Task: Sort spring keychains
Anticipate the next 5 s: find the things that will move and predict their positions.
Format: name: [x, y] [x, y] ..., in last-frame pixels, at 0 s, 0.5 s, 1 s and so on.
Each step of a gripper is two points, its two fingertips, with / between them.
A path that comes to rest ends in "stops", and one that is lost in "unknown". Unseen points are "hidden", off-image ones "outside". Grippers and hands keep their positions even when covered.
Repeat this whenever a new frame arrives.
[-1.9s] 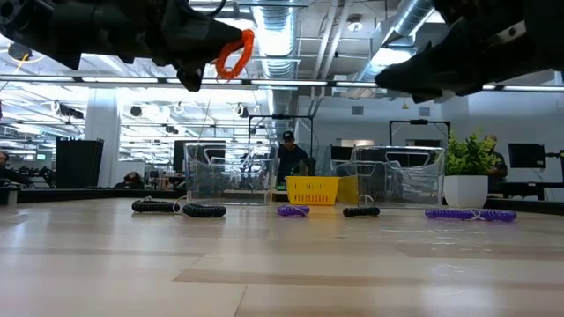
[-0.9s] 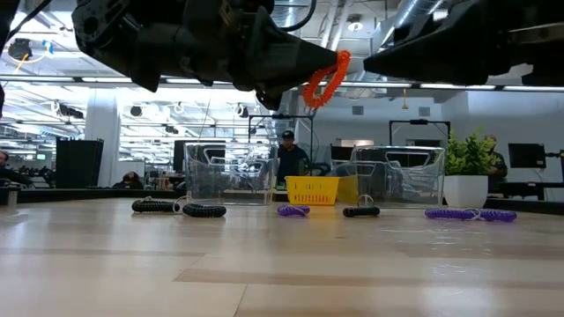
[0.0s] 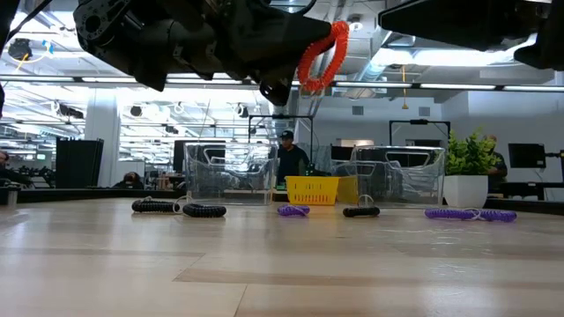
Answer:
orange spring keychain: [323, 56] [315, 43] [316, 42] [317, 41] [317, 41] [317, 40] [318, 33] [318, 22] [315, 24] [309, 51] [312, 90]
robot's left gripper: [332, 37]/[329, 31] [323, 22]/[318, 15] [325, 20]/[321, 13] [326, 18]/[321, 10] [326, 18]/[321, 10] [326, 17]/[321, 10] [325, 24]/[320, 17] [322, 39]/[318, 33] [290, 26]/[285, 17] [258, 26]/[252, 11] [247, 28]/[241, 13]
robot's right gripper: [384, 23]/[381, 21] [384, 22]/[381, 20] [373, 20]/[369, 20] [367, 37]/[362, 37] [351, 22]/[341, 23] [337, 17]/[324, 22] outside outside outside [307, 55]/[307, 55] [319, 86]/[320, 86]

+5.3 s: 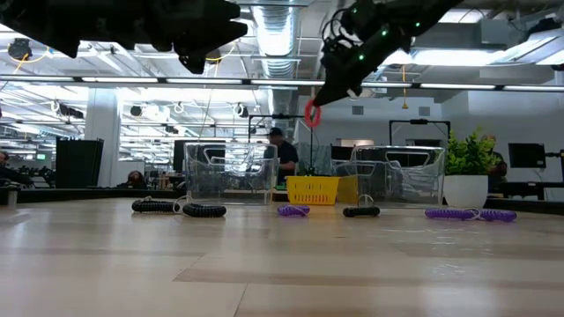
purple spring keychain: [451, 214] [451, 214] [451, 214] [451, 214] [451, 214] [451, 214] [451, 214] [440, 214] [437, 214] [430, 195] [418, 172]
robot's right gripper: [313, 105]/[314, 105] [303, 120]/[304, 121] [310, 110]/[312, 111] [372, 81]/[367, 84] [498, 102]/[488, 106] [491, 177]/[484, 176] [462, 198]/[455, 196] [457, 226]/[450, 223] [455, 227]/[449, 224] [440, 191]/[437, 190] [429, 169]/[428, 169]

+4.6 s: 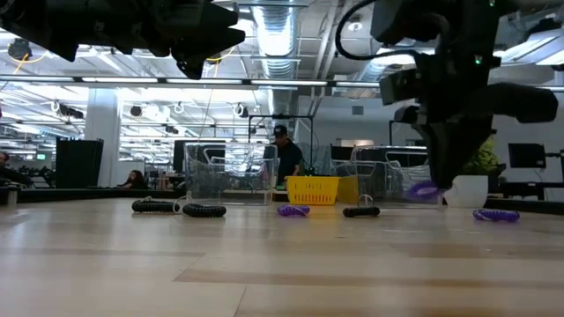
purple spring keychain: [428, 190] [415, 167] [389, 106] [380, 124] [376, 164] [376, 174] [380, 178] [381, 192] stops
robot's right gripper: [441, 185]/[439, 185] [429, 166]/[428, 165] [397, 97]/[397, 97] [378, 115]/[378, 115] [372, 163]/[372, 163] [372, 170]/[373, 169] [373, 170]/[374, 171] [371, 186]/[372, 186] [372, 185]/[375, 185] stops

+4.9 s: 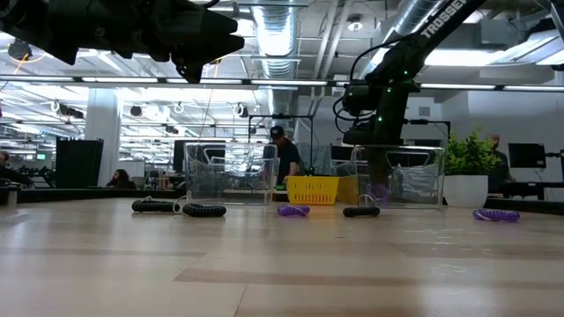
purple spring keychain: [496, 216] [496, 216] [496, 216] [496, 216] [496, 216] [496, 216] [496, 216] [494, 215] [493, 215] [494, 216] [509, 218]
robot's right gripper: [373, 185]/[377, 186] [373, 185]/[376, 186] [373, 175]/[376, 176] [391, 98]/[394, 100] [456, 48]/[455, 53] [491, 81]/[486, 84] [521, 160]/[512, 160] [521, 204]/[512, 202] [502, 222]/[493, 218] [501, 225]/[495, 222] [513, 208]/[512, 208]

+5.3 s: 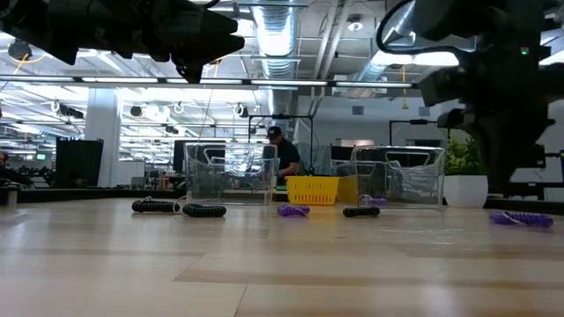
purple spring keychain: [521, 219] [521, 219] [521, 219] [521, 219] [515, 219] [514, 204] [483, 157] [427, 124] [379, 121] [376, 163] [377, 179]
robot's left gripper: [244, 42]/[238, 28] [244, 42]/[238, 28] [244, 42]/[238, 29] [244, 42]/[238, 28] [243, 48]/[238, 36] [244, 52]/[239, 40] stops
robot's right gripper: [501, 185]/[500, 185] [518, 202]/[517, 202] [531, 233]/[530, 232] [538, 206]/[519, 203] [556, 241]/[530, 236] [541, 212]/[537, 212] [505, 165]/[503, 165] [416, 100]/[415, 101] [370, 117]/[370, 117] [366, 152]/[367, 152] [369, 176]/[370, 176]

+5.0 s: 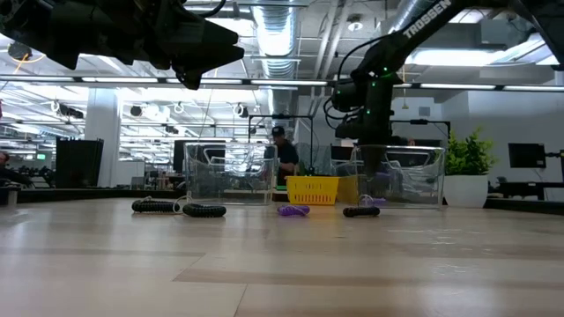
purple spring keychain: [377, 179] [378, 181] [377, 187] [374, 195] stops
robot's left gripper: [244, 52]/[238, 40] [244, 53]/[238, 40] [244, 53]/[238, 40] [244, 53]/[238, 41] [244, 53]/[238, 41] [244, 53]/[238, 41] [244, 53]/[238, 40] [257, 94]/[254, 86] [311, 153]/[313, 154] [294, 192]/[295, 197] [291, 209]/[292, 215]
robot's right gripper: [369, 176]/[370, 176] [371, 183]/[372, 183] [371, 182]/[373, 182] [371, 182]/[376, 182] [367, 144]/[373, 145] [405, 70]/[407, 75] [469, 89]/[461, 98] [464, 133]/[454, 138] [486, 151]/[472, 156] stops

